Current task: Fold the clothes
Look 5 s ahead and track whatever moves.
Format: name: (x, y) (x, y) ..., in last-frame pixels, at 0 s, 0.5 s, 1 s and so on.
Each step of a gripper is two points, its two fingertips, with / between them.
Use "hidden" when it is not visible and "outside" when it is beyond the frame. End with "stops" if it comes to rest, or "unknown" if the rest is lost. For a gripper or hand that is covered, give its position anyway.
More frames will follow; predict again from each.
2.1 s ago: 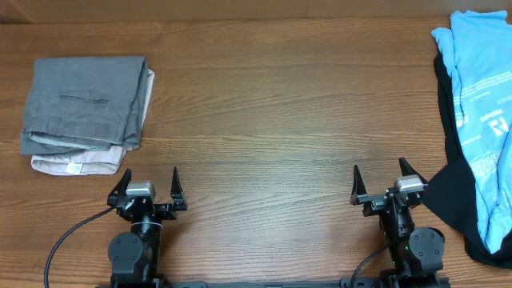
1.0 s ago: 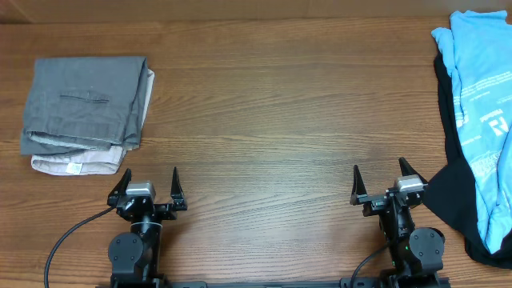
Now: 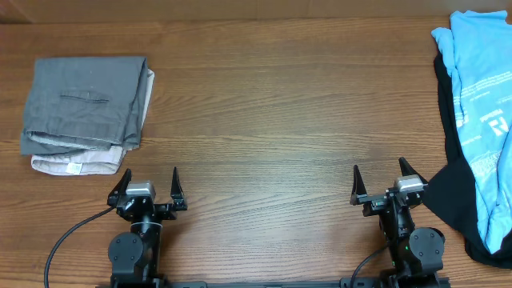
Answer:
robot's left gripper: (131, 171)/(174, 169) (131, 171)/(174, 169) (131, 171)/(174, 169) (131, 171)/(174, 169) (131, 171)/(174, 169) (132, 170)/(175, 169) (134, 167)/(178, 168) (107, 149)/(163, 154) (125, 117)/(175, 122) (140, 126)/(185, 129) (152, 132)/(192, 132)
robot's right gripper: (355, 167)/(399, 159) (355, 167)/(399, 159) (355, 167)/(399, 159) (355, 167)/(399, 159) (355, 167)/(399, 159) (355, 167)/(399, 159) (356, 166)/(399, 159) (392, 153)/(443, 150) (418, 84)/(481, 88) (456, 60)/(505, 79) outside

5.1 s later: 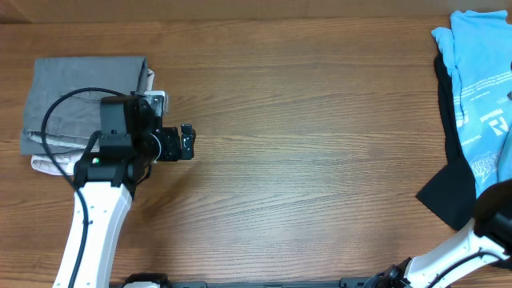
light blue printed t-shirt: (488, 118) (488, 118) (488, 118) (488, 118) (488, 118) (488, 118) (488, 118) (487, 116) (480, 105) (394, 100) (305, 98)
robot's left gripper: (154, 134)/(193, 133) (163, 147)/(199, 145) (162, 147)/(198, 140) (99, 128)/(151, 119) (85, 147)/(138, 133) stops
robot's right gripper: outside (502, 119)/outside (502, 120)/outside outside (510, 123)/outside (507, 129)/outside outside outside (510, 89)/(510, 89) (341, 56)/(341, 56) (212, 108)/(212, 107)

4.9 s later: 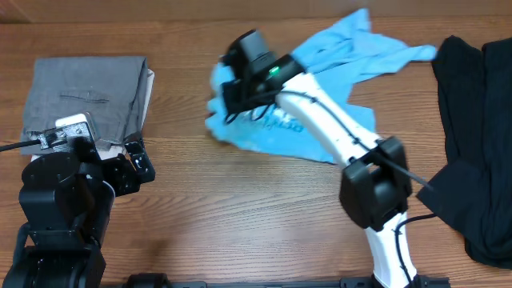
light blue printed t-shirt: (308, 98) (293, 101) (286, 104) (285, 105) (285, 105) (285, 105) (285, 105) (285, 105) (281, 96) (278, 88) (276, 86)
robot's left gripper: (85, 148)/(138, 134) (85, 148)/(138, 134) (85, 148)/(138, 134) (81, 145)/(135, 129) (145, 123)/(188, 119) (259, 136)/(260, 136) (240, 151)/(240, 151) (230, 146)/(230, 146) (221, 124)/(221, 124) (185, 95)/(198, 94) (228, 75)/(260, 85)
robot's right gripper: (225, 103)/(225, 103) (208, 93)/(210, 93) (231, 86)/(265, 82) (377, 60)/(414, 78) (398, 60)/(434, 82) stops

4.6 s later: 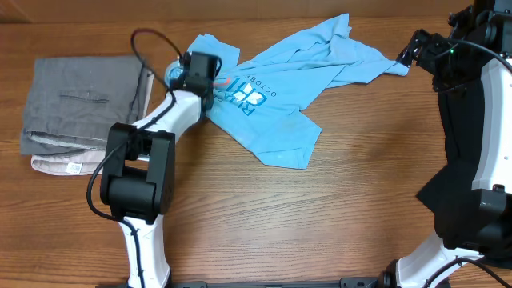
light blue printed t-shirt: (277, 86) (276, 86) (275, 86) (274, 86) (274, 86) (274, 86) (274, 86) (274, 87) (274, 89) (272, 94) (270, 99)
robot's left gripper: (178, 91)/(196, 92) (248, 87)/(279, 99) (280, 138)/(296, 158) (290, 140)/(304, 165) (290, 141)/(305, 165) (291, 144)/(303, 165) (293, 151)/(299, 161) (292, 153)/(299, 165) (294, 161)/(294, 161) (282, 175)/(282, 175) (277, 189)/(277, 189)

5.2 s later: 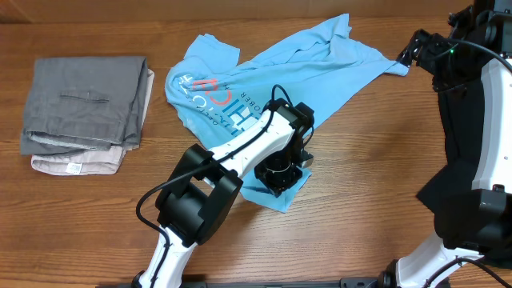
robot's left gripper: (276, 194)/(278, 196) (273, 198)/(278, 201) (272, 192)/(283, 201) (294, 177)/(306, 185) (293, 178)/(308, 186) (287, 175)/(301, 183) (292, 179)/(298, 182) (288, 187)/(288, 187) (279, 175)/(279, 176) (262, 178)/(262, 178) (256, 178)/(256, 178)
robot's right gripper: (398, 60)/(434, 82) (398, 60)/(434, 82) (398, 60)/(434, 82) (398, 60)/(434, 82) (398, 60)/(434, 82) (398, 60)/(434, 82) (398, 60)/(434, 82) (398, 60)/(434, 82) (397, 62)/(433, 84) (385, 86)/(412, 103) (388, 83)/(412, 99)

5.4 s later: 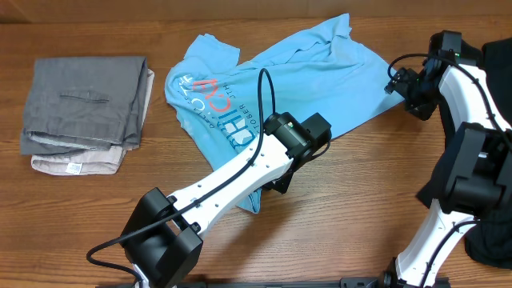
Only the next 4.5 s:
light blue printed t-shirt: (274, 101) (275, 100) (275, 100) (275, 100) (275, 100) (276, 100) (280, 97) (292, 98) (285, 138) (279, 178)
robot's left gripper: (255, 178)/(255, 178) (255, 178)/(255, 178) (256, 177)/(256, 177) (256, 177)/(256, 177) (256, 177)/(256, 177) (257, 176)/(257, 176) (247, 157)/(248, 157) (219, 116)/(219, 116) (157, 97)/(157, 97) (85, 128)/(85, 128)
robot's right gripper: (388, 92)/(411, 110) (400, 82)/(422, 97) (396, 83)/(419, 96) (403, 90)/(416, 96) (402, 90)/(416, 96) (407, 91)/(407, 92) (415, 89)/(415, 89) (470, 60)/(470, 60) outside outside

